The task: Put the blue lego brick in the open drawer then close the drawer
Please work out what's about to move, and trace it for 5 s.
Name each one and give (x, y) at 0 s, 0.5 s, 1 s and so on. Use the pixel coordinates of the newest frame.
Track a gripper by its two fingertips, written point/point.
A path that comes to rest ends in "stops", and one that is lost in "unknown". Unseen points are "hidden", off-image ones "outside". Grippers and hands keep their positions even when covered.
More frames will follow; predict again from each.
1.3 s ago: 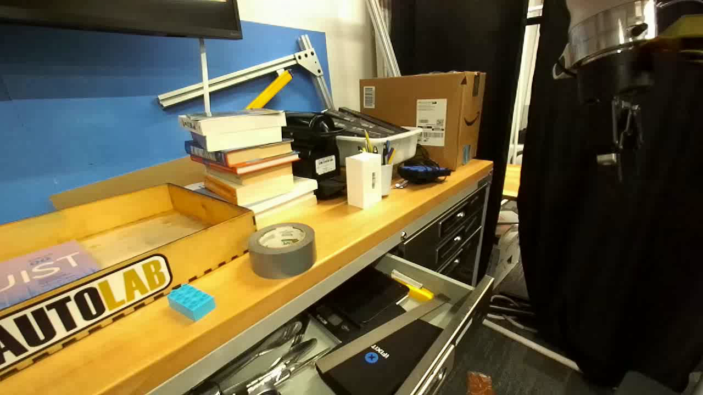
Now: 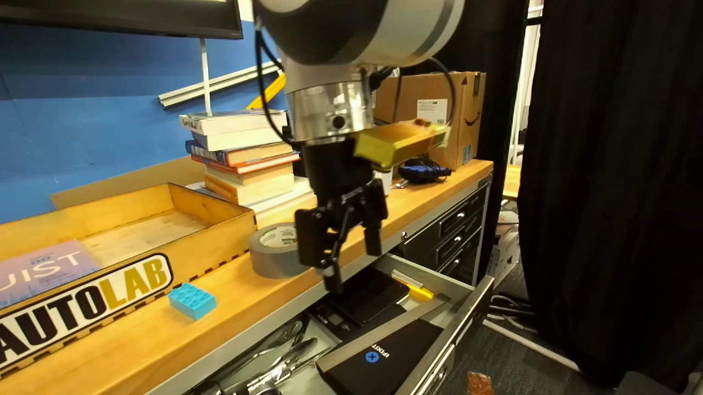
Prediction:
blue lego brick: (191, 302) (191, 302) (183, 302) (158, 310) (173, 300) (228, 292) (339, 311) (397, 354) (397, 354) (397, 354) (392, 351)
gripper: (378, 254)/(343, 287) (276, 288)/(228, 327) (217, 306)/(158, 351) (200, 288)/(142, 329) (197, 287)/(158, 315) (240, 285)/(222, 300) (351, 308)/(335, 323) (417, 316)/(391, 337) (470, 303)/(440, 329) (518, 335)/(492, 363) (504, 363)/outside

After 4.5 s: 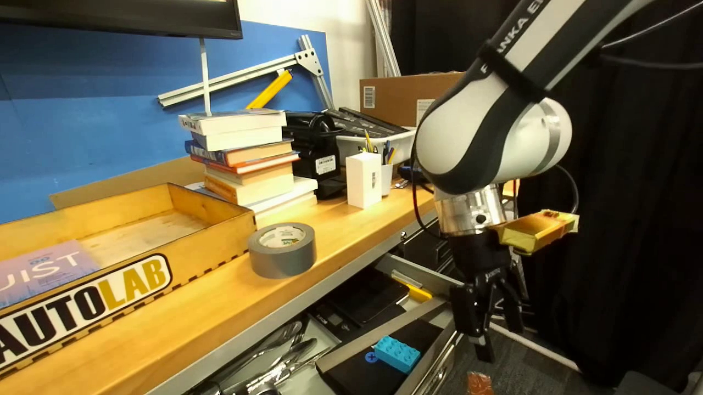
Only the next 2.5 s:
blue lego brick: (397, 354) (394, 353) (358, 328) (325, 305) hidden hidden
metal tool drawer: (351, 343) (350, 343) (323, 341) (303, 341) (294, 338) (293, 338)
gripper: (517, 331)/(490, 359) (507, 363)/outside (457, 344)/(425, 371) (416, 312)/(383, 336) (410, 296)/(374, 314) (417, 286)/(381, 307)

